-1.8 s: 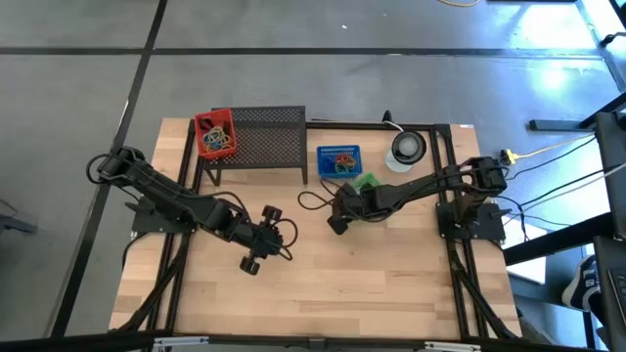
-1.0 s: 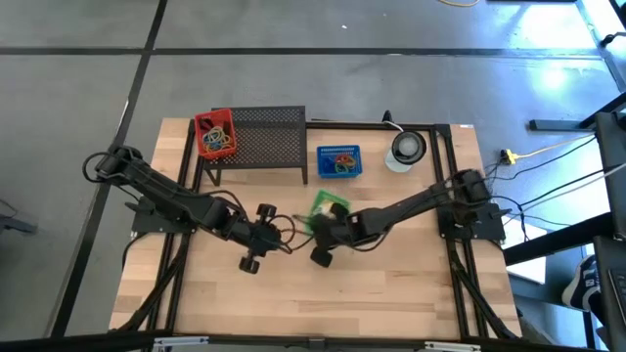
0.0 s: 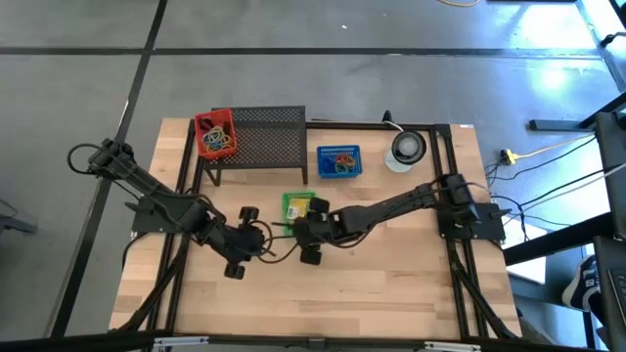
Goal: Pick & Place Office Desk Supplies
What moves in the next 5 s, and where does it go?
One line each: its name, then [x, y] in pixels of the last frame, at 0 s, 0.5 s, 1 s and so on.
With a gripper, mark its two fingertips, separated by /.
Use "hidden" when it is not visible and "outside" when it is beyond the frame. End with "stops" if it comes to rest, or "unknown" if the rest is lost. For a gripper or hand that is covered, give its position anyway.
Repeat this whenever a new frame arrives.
green basket with yellow packets: [299, 214] [299, 214] [299, 214] [299, 214] [302, 214] [300, 216] [300, 193] [283, 155] [263, 135] [259, 133] [256, 133]
robot's left gripper: [264, 245]/[263, 252] [284, 233]/[283, 246] [295, 233]/[294, 246] [295, 234]/[294, 243] [295, 234]/[295, 235] [288, 237]/[288, 238] [292, 223]/[292, 223] [274, 168]/[274, 168] [261, 161]/[261, 161] [254, 153]/[254, 154] [250, 154]/[250, 155]
robot's right gripper: [299, 237]/[301, 226] [338, 221]/[340, 209] [348, 227]/[351, 219] [334, 220]/[338, 212] [335, 219]/[339, 211] [342, 222]/[346, 214] [350, 225]/[355, 216] stops

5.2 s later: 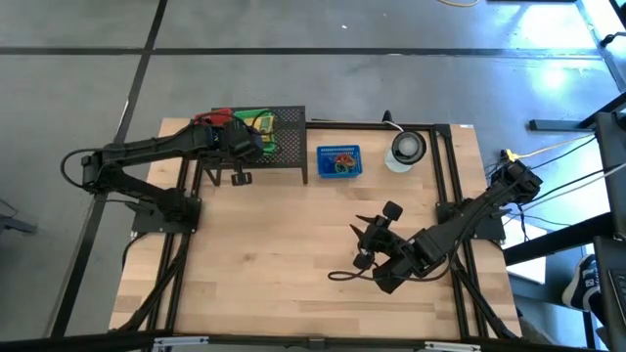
blue basket with rubber bands: [339, 161] [339, 161] [339, 161] [339, 161] [339, 161] [339, 161] [339, 161] [343, 166] [346, 185] [340, 203] [340, 203]
robot's left gripper: [249, 151]/[249, 153] [248, 150]/[249, 155] [256, 147]/[257, 153] [264, 181]/[265, 187] [259, 207]/[258, 212] [252, 213]/[252, 219] [251, 216]/[250, 222] [249, 219]/[249, 225] [249, 221]/[249, 226] [250, 217]/[250, 223] [266, 216]/[264, 225]
robot's right gripper: [351, 225]/[356, 216] [351, 225]/[356, 216] [351, 222]/[356, 214] [341, 196]/[350, 188] [332, 192]/[336, 178] [332, 181]/[335, 167] [334, 180]/[336, 169] [335, 177]/[336, 176] [340, 204]/[340, 202] [334, 237]/[334, 235] [344, 245]/[345, 235]

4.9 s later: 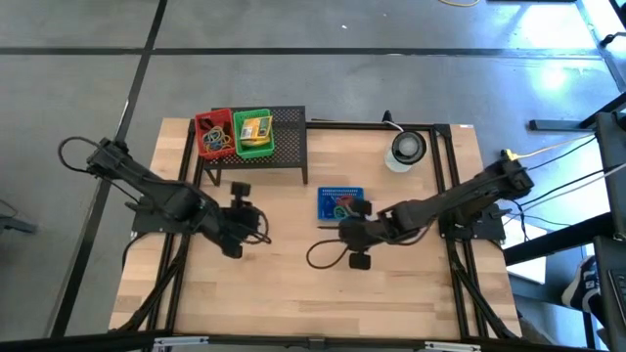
blue basket with rubber bands: [340, 203] [340, 203] [340, 203] [340, 203] [339, 203] [338, 202] [326, 213] [319, 219] stops
robot's left gripper: [260, 214]/[259, 221] [289, 216]/[285, 226] [283, 223]/[281, 233] [266, 248]/[263, 257] [264, 251]/[261, 259] [263, 251]/[260, 258] [263, 251]/[260, 257] [263, 251]/[260, 257] [271, 244]/[269, 252] [297, 239]/[295, 250] [308, 233]/[306, 243]
robot's right gripper: [341, 241]/[342, 233] [347, 245]/[349, 235] [320, 218]/[329, 209] [313, 202]/[325, 198] [312, 206]/[324, 201] [315, 211]/[320, 207] [312, 232]/[314, 229] [307, 243]/[308, 239] [316, 240]/[318, 229] [332, 242]/[333, 230] [333, 239]/[334, 227]

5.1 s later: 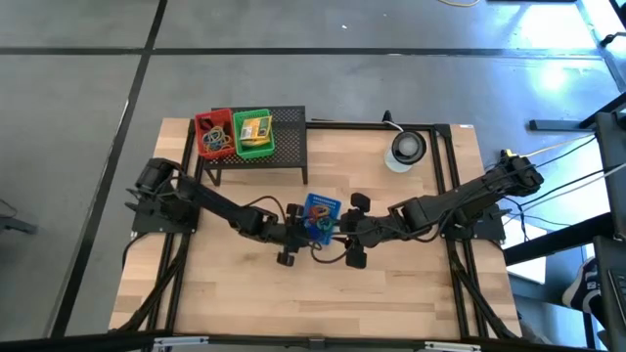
blue basket with rubber bands: [320, 218] [318, 225] [320, 207] [309, 179] [297, 152] [290, 136] stops
robot's left gripper: [308, 232]/[306, 242] [306, 246]/[306, 246] [309, 233]/[309, 233] [301, 184]/[301, 184] [292, 158]/[292, 158] [287, 160]/[287, 160] [286, 159]/[286, 161] [284, 152]/[285, 158] [287, 153]/[287, 159] [283, 151]/[284, 158] [276, 158]/[278, 165]

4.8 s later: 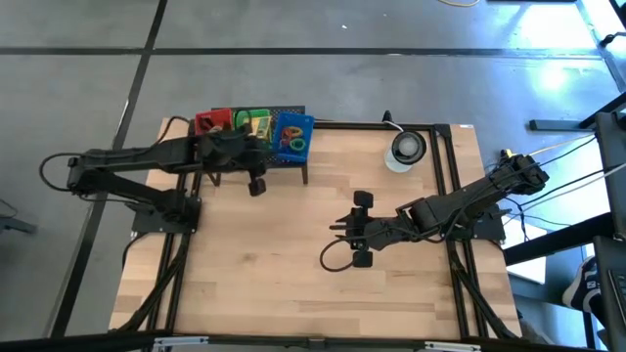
robot's left gripper: [279, 154]/[281, 161] [263, 171]/[265, 177] [244, 176]/[245, 182] [237, 184]/[237, 190] [246, 195]/[245, 200] stops
robot's right gripper: [336, 236]/[336, 223] [343, 231]/[345, 218] [354, 218]/[357, 207] [372, 216]/[373, 204] [380, 214]/[380, 203] [382, 215]/[382, 204] [384, 206]/[386, 196] [386, 197]/[389, 189] [385, 204]/[387, 195] stops

